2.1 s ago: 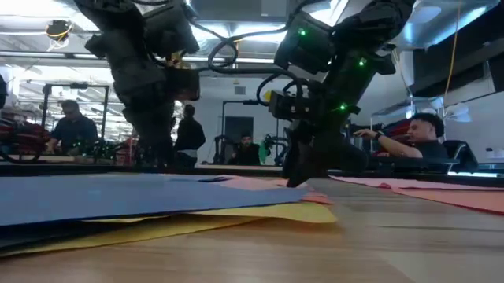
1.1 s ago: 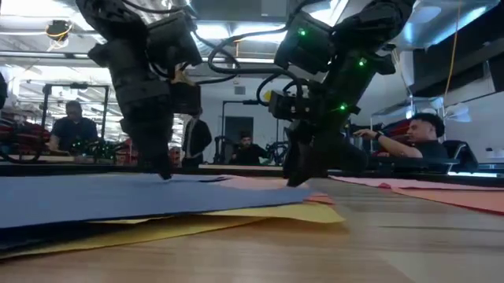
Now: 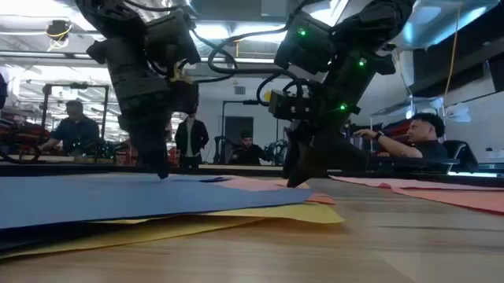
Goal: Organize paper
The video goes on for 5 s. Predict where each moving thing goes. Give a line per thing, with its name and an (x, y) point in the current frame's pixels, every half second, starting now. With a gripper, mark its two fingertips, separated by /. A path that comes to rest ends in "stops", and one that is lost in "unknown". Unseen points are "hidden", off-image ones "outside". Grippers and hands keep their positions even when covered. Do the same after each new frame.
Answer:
light blue paper sheet: (123, 193) (123, 193) (135, 189) (114, 183) (93, 177) (80, 172) (75, 170) (71, 169) (74, 172) (79, 176) (83, 179)
pink paper sheet: (213, 188) (213, 188) (228, 182) (215, 186) (206, 189) stops
golden yellow paper sheet: (135, 227) (135, 227) (146, 228) stops
left gripper: (165, 178)/(156, 174) (176, 182)/(168, 179) (184, 183)/(177, 181) (163, 163)/(158, 161) (146, 150)/(142, 148) (137, 148)/(134, 146) (133, 147)/(129, 146) stops

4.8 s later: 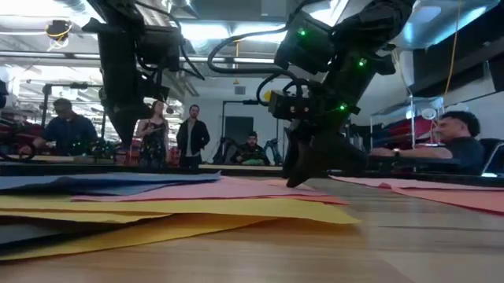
pink paper sheet: (206, 189) (206, 189) (206, 189) (206, 189) (211, 190) (205, 190) (205, 189) (205, 189) (209, 185) (209, 178) (209, 171)
salmon orange paper sheet: (248, 193) (248, 193) (248, 193) (248, 193) (260, 196) (249, 194) (248, 193) (247, 192) (245, 189) stops
yellow paper sheet: (175, 207) (175, 207) (175, 207) (175, 207) (176, 208) (176, 208) (175, 205) (171, 203) (163, 198) (158, 196) (154, 194)
yellow paper sheet: (79, 215) (79, 215) (79, 215) (79, 215) (79, 215) (80, 215) (84, 214) (89, 211) (106, 201) stops
golden yellow paper sheet: (142, 228) (142, 228) (142, 228) (142, 228) (142, 229) (144, 228) (152, 226) (156, 224) (170, 216) stops
black paper sheet: (31, 231) (31, 231) (31, 231) (31, 231) (31, 231) (32, 231) (34, 230) (38, 227) (54, 219) stops
dark blue paper sheet: (88, 189) (88, 189) (88, 189) (88, 189) (88, 189) (89, 189) (90, 189) (92, 188) (102, 185) stops
left gripper: (128, 149)/(125, 145) (135, 144)/(131, 140) (141, 139)/(136, 134) (167, 125)/(163, 122) (159, 164)/(153, 160) (149, 166)/(143, 162) (154, 166)/(147, 162) (161, 173)/(152, 169) (159, 179)/(151, 176) stops
right gripper: (290, 187)/(284, 178) (290, 187)/(284, 178) (290, 187)/(284, 178) (315, 190)/(302, 179) (344, 197)/(327, 186) (304, 190)/(295, 182) (298, 186)/(288, 180) (304, 172)/(292, 168) (317, 171)/(303, 167) (307, 179)/(296, 172) (298, 187)/(288, 177)

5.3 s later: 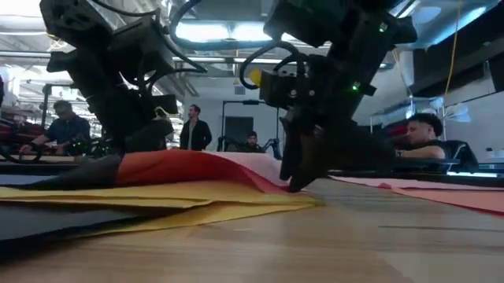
pink paper sheet: (209, 167) (206, 162) (200, 156) (198, 166) (200, 186) (200, 186) (201, 183) (198, 169) (191, 164) (202, 170) (208, 155)
black paper sheet: (54, 219) (54, 219) (50, 221) (47, 223) (47, 223) (47, 223) (47, 223) (46, 222) (47, 222) (47, 223) (47, 227)
left gripper: (159, 179)/(151, 176) (159, 179)/(151, 176) (152, 177)/(145, 174) (147, 175)/(140, 171) (147, 177)/(140, 173) (148, 177)/(141, 173) (153, 178)/(145, 174) (158, 179)/(150, 175) (158, 179)/(150, 175) (160, 174)/(151, 170) (166, 150)/(157, 146)
right gripper: (292, 192)/(283, 180) (287, 174)/(281, 168) (281, 154)/(278, 150) (282, 133)/(279, 130) (290, 142)/(283, 135) (292, 186)/(281, 172) (285, 192)/(277, 178) (275, 188)/(269, 173) (268, 168)/(263, 151) (269, 153)/(264, 139) (274, 137)/(273, 124)

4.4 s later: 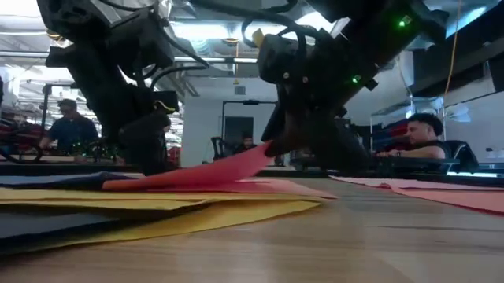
pink paper sheet: (201, 173) (207, 158) (220, 143) (264, 131) (309, 119) (345, 116) (362, 126) (382, 135) (406, 144) (429, 152) (406, 169)
left gripper: (158, 178)/(150, 175) (165, 154)/(156, 151) (170, 136)/(161, 133) (167, 141)/(159, 138) (165, 146)/(158, 143) (163, 149)/(157, 145) (162, 149)/(156, 145) (162, 149)/(156, 146) (161, 150)/(155, 146) (161, 150)/(155, 147) (161, 154)/(155, 152)
right gripper: (268, 156)/(262, 141) (273, 140)/(271, 127) (284, 124)/(285, 111) (319, 105)/(318, 95) (355, 86)/(351, 78) (387, 79)/(382, 72) (421, 100)/(415, 93) (450, 117)/(445, 111) (473, 127)/(467, 122) (496, 138)/(490, 134) (488, 146)/(481, 139)

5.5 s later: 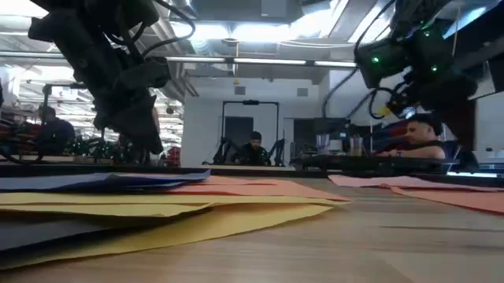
salmon orange paper sheet: (247, 189) (247, 189) (247, 189) (247, 189) (247, 189) (247, 189) (247, 189) (247, 189) (244, 187) (238, 186) (237, 186)
left gripper: (161, 154)/(155, 152) (161, 154)/(155, 152) (161, 154)/(155, 152) (161, 154)/(155, 152) (161, 154)/(155, 152) (161, 154)/(155, 152) (159, 155)/(153, 152) (154, 157)/(148, 154) (151, 158)/(145, 155) (152, 166)/(146, 162) (148, 172)/(140, 169)
right gripper: (473, 146)/(466, 139) (416, 163)/(410, 157) (358, 180)/(354, 176) (344, 187)/(341, 184) (362, 187)/(359, 185) (365, 180)/(361, 177) (340, 174)/(335, 169) (290, 178)/(285, 168) (271, 184)/(268, 171) (262, 181)/(259, 170) (264, 181)/(260, 171)

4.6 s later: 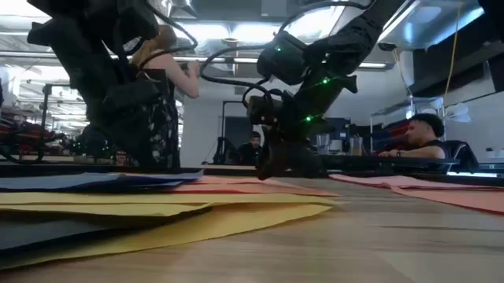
light blue paper sheet: (76, 179) (78, 179) (84, 180) (85, 181) (76, 181) (65, 182) (63, 182) (69, 182) stops
yellow paper sheet: (158, 198) (158, 198) (168, 199) (172, 199) (168, 202) (163, 206) (161, 207) (169, 207) (173, 208) stops
yellow paper sheet: (102, 208) (104, 208) (128, 206) (135, 206) (108, 215) (74, 226) (67, 229) (73, 231) (76, 233) stops
golden yellow paper sheet: (176, 225) (178, 225) (198, 228) (204, 229) (191, 235) (173, 242) (169, 243) (180, 246) (186, 248) stops
black paper sheet: (47, 229) (49, 229) (67, 232) (72, 233) (54, 243) (32, 255) (28, 258) (32, 262) (34, 265) stops
dark blue paper sheet: (97, 187) (99, 186) (111, 187) (114, 187) (104, 189) (91, 191) (88, 191) (95, 191) (100, 191) stops
left gripper: (152, 167)/(146, 164) (147, 173)/(138, 170) (155, 178)/(145, 176) (155, 178)/(146, 177) (145, 170)/(136, 168) (133, 159)/(124, 156) (133, 174)/(123, 170) (142, 178)/(132, 175) (146, 179)/(136, 176) stops
right gripper: (261, 180)/(257, 170) (265, 181)/(260, 171) (262, 179)/(256, 171) (256, 172)/(253, 165) (262, 161)/(258, 155) (271, 148)/(266, 144) (267, 166)/(263, 157) (257, 178)/(252, 169) (256, 182)/(251, 172) (257, 185)/(253, 173) (248, 178)/(247, 171)

